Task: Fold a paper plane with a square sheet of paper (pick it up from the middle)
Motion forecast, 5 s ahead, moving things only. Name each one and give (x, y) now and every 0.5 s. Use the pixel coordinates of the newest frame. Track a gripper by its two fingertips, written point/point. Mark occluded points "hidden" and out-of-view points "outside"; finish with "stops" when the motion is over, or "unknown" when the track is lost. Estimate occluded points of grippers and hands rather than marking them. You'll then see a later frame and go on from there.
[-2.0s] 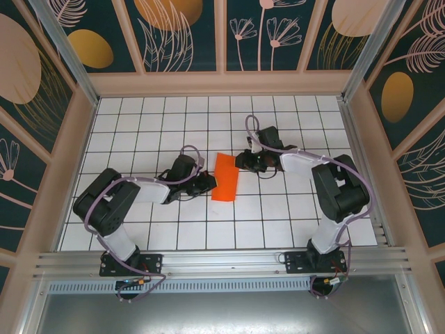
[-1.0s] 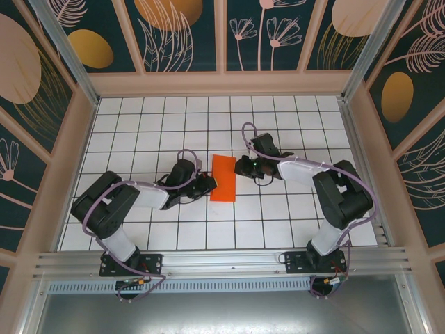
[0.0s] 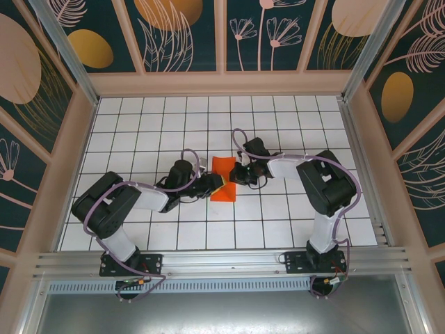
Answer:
robot's right gripper: (230, 180)/(231, 181) (230, 180)/(231, 180) (237, 171)/(242, 174) (232, 178)/(236, 180) (232, 180)/(233, 181) (233, 179)/(233, 179) stops

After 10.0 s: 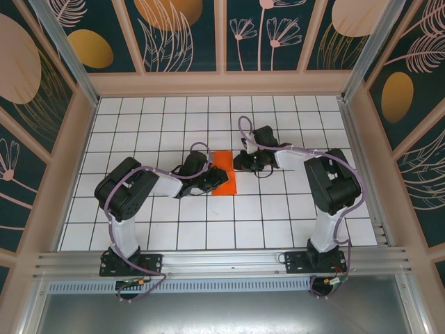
orange paper sheet: (223, 173) (223, 173) (221, 174) (218, 177) (216, 177) (216, 177) (215, 176) (215, 175) (215, 177) (215, 179) (214, 182)
robot's left gripper: (226, 180)/(228, 179) (226, 180)/(228, 179) (223, 179)/(226, 176) (210, 178)/(213, 175) (208, 177)/(211, 174) (218, 178)/(220, 176) (219, 179)/(222, 177) (218, 179)/(221, 177) (216, 181)/(219, 179) (214, 190)/(217, 188) (206, 196)/(208, 194)
robot's right gripper: (233, 167)/(235, 167) (233, 170)/(236, 171) (232, 173)/(233, 173) (225, 176)/(225, 176) (223, 176)/(223, 176) (226, 174)/(226, 174) (225, 174)/(225, 174) (225, 174)/(225, 174) (224, 173)/(224, 173) (229, 181)/(229, 181) (224, 186)/(224, 186)

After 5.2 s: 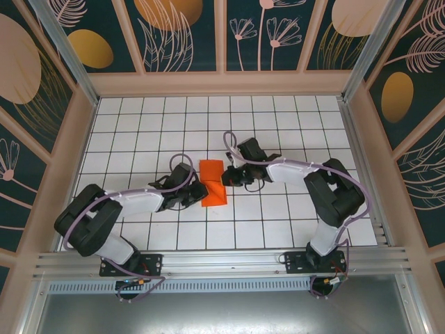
robot's left gripper: (204, 194)/(206, 193) (209, 186)/(211, 185) (214, 186)/(216, 184) (216, 184)/(218, 183) (216, 186)/(218, 185) (216, 187)/(218, 185) (216, 187)/(218, 185) (213, 184)/(215, 183) (207, 197)/(210, 195) (196, 197)/(199, 195) (200, 191)/(202, 190)

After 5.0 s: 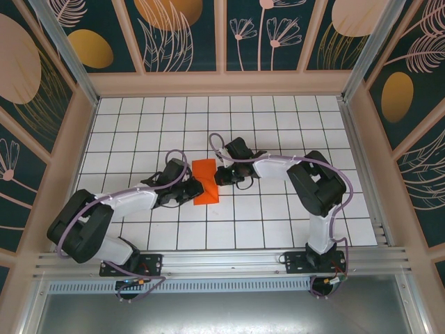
robot's left gripper: (200, 191)/(202, 190) (198, 199)/(199, 198) (198, 199)/(199, 198) (197, 193)/(199, 192) (207, 179)/(209, 178) (205, 184)/(207, 183) (203, 188)/(205, 187) stops
robot's right gripper: (216, 182)/(216, 182) (215, 181)/(215, 181) (214, 179)/(214, 179) (213, 179)/(214, 179) (213, 179)/(213, 179) (213, 179)/(213, 179) (213, 179)/(213, 179) (213, 176)/(217, 176) (216, 181)/(216, 181) (213, 193)/(214, 193) (215, 195)/(216, 195)

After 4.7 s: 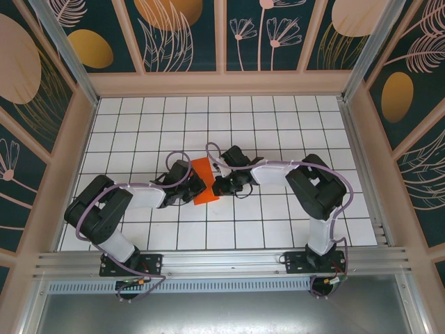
robot's left gripper: (203, 187)/(204, 187) (203, 187)/(204, 187) (203, 188)/(203, 187) (201, 188)/(202, 187) (184, 181)/(185, 180) (200, 177)/(200, 177) (198, 186)/(198, 186) (198, 186)/(198, 186) (198, 186)/(198, 186) (196, 179)/(203, 175) (174, 164)/(190, 150)
robot's right gripper: (214, 194)/(214, 194) (217, 196)/(217, 196) (214, 190)/(214, 190) (215, 195)/(215, 195) (215, 195)/(216, 195) (215, 195)/(216, 195) (212, 194)/(213, 194) (205, 191)/(205, 191) (212, 196)/(212, 196) (224, 188)/(227, 188) (211, 174)/(219, 174)

